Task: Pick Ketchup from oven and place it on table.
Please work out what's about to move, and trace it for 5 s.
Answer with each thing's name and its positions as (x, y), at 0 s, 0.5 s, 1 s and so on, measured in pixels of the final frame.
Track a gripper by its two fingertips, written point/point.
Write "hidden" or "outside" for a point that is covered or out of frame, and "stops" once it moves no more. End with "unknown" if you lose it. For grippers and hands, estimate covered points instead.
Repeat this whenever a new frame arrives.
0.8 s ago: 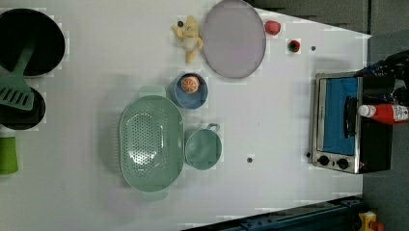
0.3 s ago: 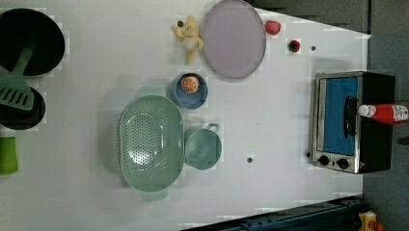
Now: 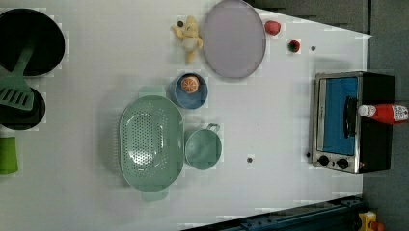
red ketchup bottle: (385, 113) (385, 113) (385, 113) (385, 113) (384, 118) (382, 119) (386, 117) (395, 117) (398, 108) (365, 99) (320, 112)
black robot gripper: outside (397, 114)/(403, 146) (400, 110)/(407, 141) outside (392, 105)/(391, 131) (390, 105)/(392, 132) (392, 103)/(395, 128) outside outside (355, 75)/(377, 96) (307, 92)/(331, 110)

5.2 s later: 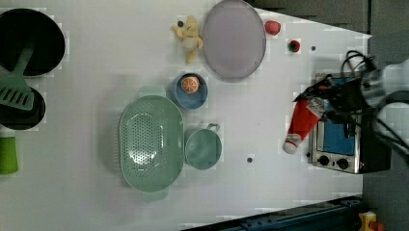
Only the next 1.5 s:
red ketchup bottle: (305, 119) (272, 131) (268, 129) (264, 128)
black robot gripper: (293, 101)/(316, 118) (265, 116)/(283, 130) (272, 103)/(289, 123) (279, 93)/(294, 116)

